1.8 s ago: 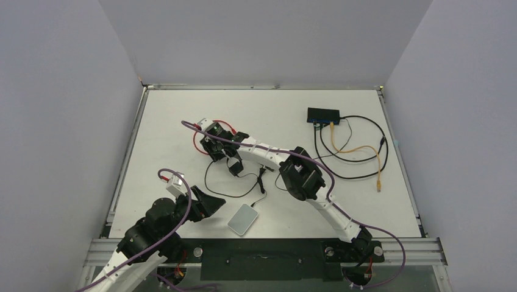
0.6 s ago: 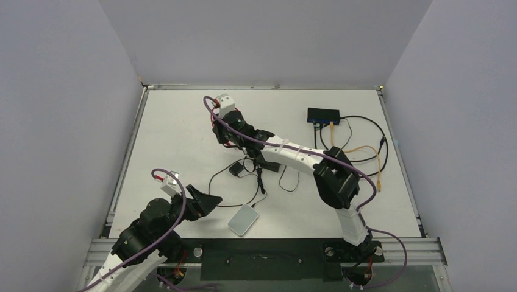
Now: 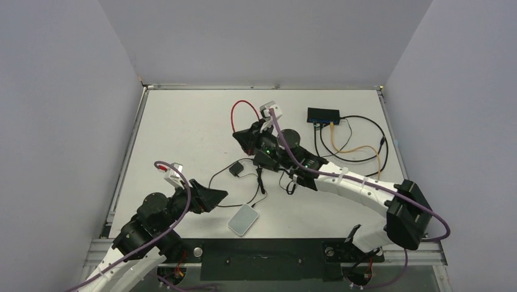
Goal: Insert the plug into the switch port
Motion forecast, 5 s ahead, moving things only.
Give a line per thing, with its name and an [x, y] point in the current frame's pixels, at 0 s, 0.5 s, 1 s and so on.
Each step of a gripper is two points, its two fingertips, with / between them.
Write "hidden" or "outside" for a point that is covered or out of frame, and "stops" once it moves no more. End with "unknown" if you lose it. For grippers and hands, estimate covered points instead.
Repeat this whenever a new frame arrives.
red ethernet cable: [246, 123] [252, 141] [250, 154] [246, 165] [239, 167] [234, 169] [234, 168] [242, 166] [265, 168] [276, 179] [291, 208]
robot's left gripper: [215, 191]/[226, 191] [232, 185]/[239, 189] [238, 184]/[245, 189] [242, 184]/[247, 188] [240, 190]/[245, 192] [241, 192]/[246, 193] [243, 193]/[245, 193] [244, 194]/[245, 194] [249, 190]/[251, 190] [256, 192]/[259, 193] [259, 206]/[261, 208]
robot's right gripper: [234, 134]/[235, 133] [246, 153]/[247, 152] [257, 172]/[257, 170] [245, 184]/[245, 182] [237, 184]/[237, 182] [232, 188]/[233, 186] [230, 189]/[230, 187] [242, 183]/[242, 181] [299, 176]/[301, 174] [310, 175]/[318, 173] [299, 175]/[309, 166]

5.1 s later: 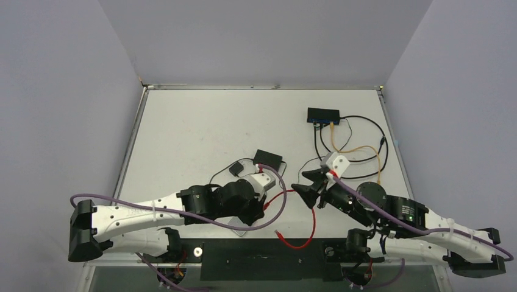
red ethernet cable: [294, 219] [295, 245] [293, 255] [287, 252] [287, 252] [290, 252] [292, 250] [293, 249] [294, 249] [298, 250] [301, 249]
robot's left gripper: [261, 211]/[263, 213] [261, 226]/[263, 229] [261, 232]/[263, 235] [259, 229]/[260, 232] [258, 229]/[260, 232] [261, 228]/[263, 231] [260, 227]/[262, 231] stops
robot's right gripper: [291, 184]/[300, 173] [281, 220]/[282, 205] [276, 228]/[276, 213] [273, 228]/[273, 217] [272, 230]/[272, 219] [275, 225]/[275, 214] [275, 226]/[277, 210] [277, 224]/[278, 211] [277, 221]/[279, 207] [279, 221]/[279, 218] [280, 221]/[280, 218]

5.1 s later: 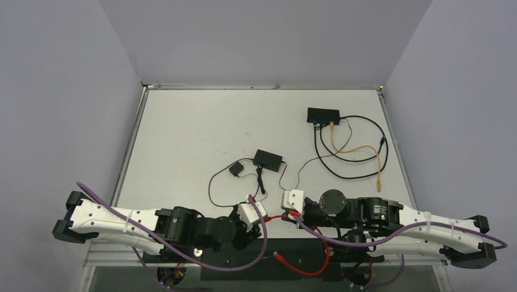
red ethernet cable: [301, 248] [301, 240] [295, 237] [290, 234] [288, 233] [289, 234] [288, 235] [288, 236] [282, 236] [278, 240] [277, 241]
robot's left gripper: [256, 222]/[261, 232] [248, 202]/[256, 212] [253, 199]/[257, 206] [255, 202]/[257, 207] [254, 201]/[256, 205] [254, 201]/[255, 204] [255, 202]/[256, 204] [255, 202]/[255, 203] [256, 203]/[257, 204] stops
robot's right gripper: [282, 218]/[282, 215] [286, 210]/[287, 208] [280, 205]/[281, 202] [276, 202]/[277, 199] [277, 204]/[278, 201] [278, 206]/[279, 203] [277, 206]/[278, 203] [276, 207]/[277, 205] [276, 213]/[279, 201] [270, 217]/[271, 205] [266, 216]/[266, 206]

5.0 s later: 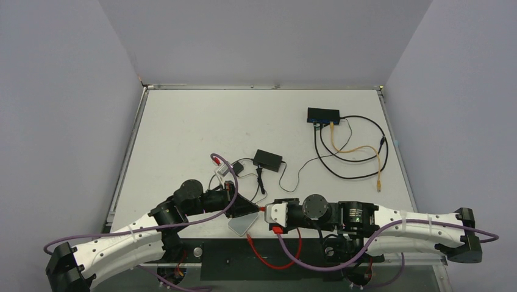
red ethernet cable: [277, 241] [276, 242] [276, 242] [277, 244] [281, 261] [276, 270] [262, 270] [256, 270] stops
robot's left gripper: [258, 207]/[259, 207] [258, 208]/[259, 208] [258, 207]/[259, 208] [255, 204]/[258, 207] [242, 202]/[249, 204] [236, 203]/[245, 203] [228, 209]/[238, 208] [228, 216]/[238, 214] [232, 217]/[240, 216] stops
robot's right gripper: [266, 216]/[266, 206] [265, 213]/[266, 205] [265, 212]/[265, 207] [265, 214]/[265, 210] [267, 232]/[267, 228] [266, 244]/[267, 240] [261, 239]/[263, 235] [255, 239]/[256, 236] stops

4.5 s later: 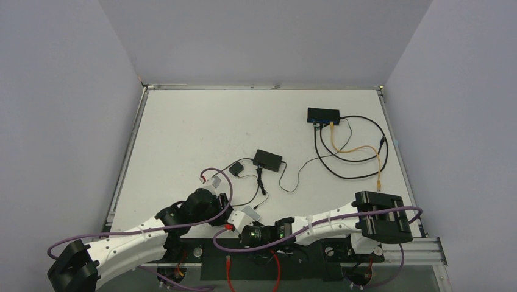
red ethernet cable: [254, 269] [254, 268] [254, 267] [247, 263] [248, 262] [251, 261] [255, 259] [255, 256] [256, 249] [257, 243] [259, 238]
small light grey network switch: [246, 220] [244, 219] [243, 219] [242, 217] [242, 216] [244, 214] [246, 214] [247, 210] [251, 204] [254, 198] [257, 194]
robot's left gripper: [232, 218]/[240, 217] [233, 218]/[240, 217] [233, 217]/[239, 216] [234, 218]/[239, 217] [236, 217]/[241, 217] [237, 217]/[242, 217] [238, 217]/[243, 217] [239, 216]/[243, 216] [236, 219]/[242, 219] [233, 214]/[245, 215] [223, 205]/[236, 205]
robot's right gripper: [254, 239]/[256, 236] [254, 238]/[256, 235] [254, 237]/[256, 234] [253, 238]/[255, 235] [253, 238]/[255, 235] [258, 232]/[261, 229] [260, 230]/[261, 228] [260, 227]/[262, 224] [261, 227]/[263, 224] [263, 217]/[265, 214] [266, 195]/[268, 193]

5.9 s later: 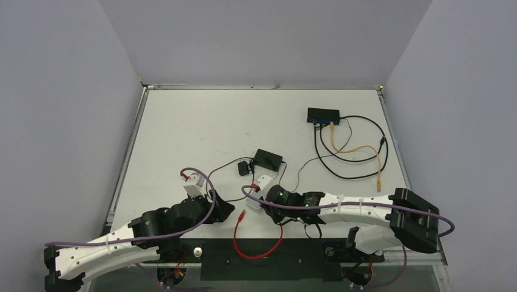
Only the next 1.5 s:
robot's right gripper: [267, 212]/[269, 209] [268, 207]/[274, 203] [264, 183]/[284, 172] [283, 168]/[308, 161]

